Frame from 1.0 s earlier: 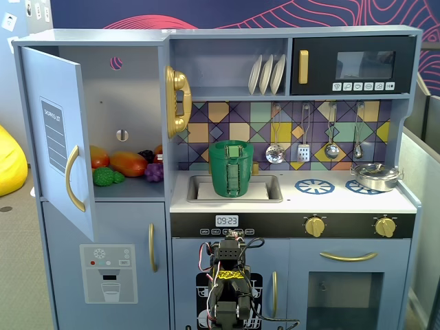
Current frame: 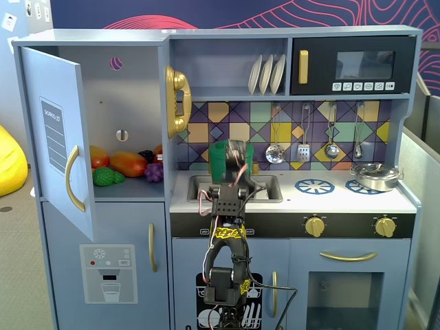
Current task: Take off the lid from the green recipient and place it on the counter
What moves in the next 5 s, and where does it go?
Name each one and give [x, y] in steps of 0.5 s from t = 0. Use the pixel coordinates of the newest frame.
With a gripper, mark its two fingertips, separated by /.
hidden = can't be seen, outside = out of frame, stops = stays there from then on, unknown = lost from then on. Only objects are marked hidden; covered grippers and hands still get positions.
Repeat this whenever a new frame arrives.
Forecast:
green round lid: [231, 149] [231, 149] [231, 149] [231, 149] [231, 149] [264, 140] [296, 130] [314, 171] [313, 184] [312, 187] [310, 190]
black robot gripper: [228, 180]/[239, 180] [221, 156]/[243, 156] [222, 151]/[245, 151] [223, 151]/[244, 151] [226, 151]/[240, 151] [254, 142]/[268, 143] [283, 134]/[296, 136] [300, 173]/[313, 175] [302, 184]/[316, 186] [283, 183]/[299, 185] [265, 181]/[282, 184]

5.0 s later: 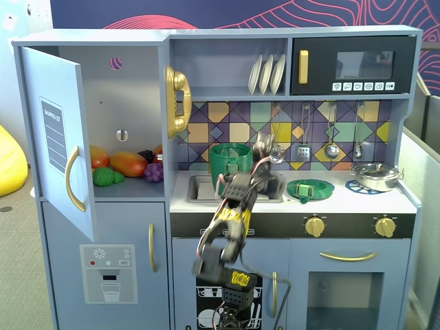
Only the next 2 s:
black robot gripper: [265, 181]/[282, 184] [235, 235]/[244, 236] [230, 249]/[236, 249] [230, 252]/[236, 252] [230, 256]/[235, 256]

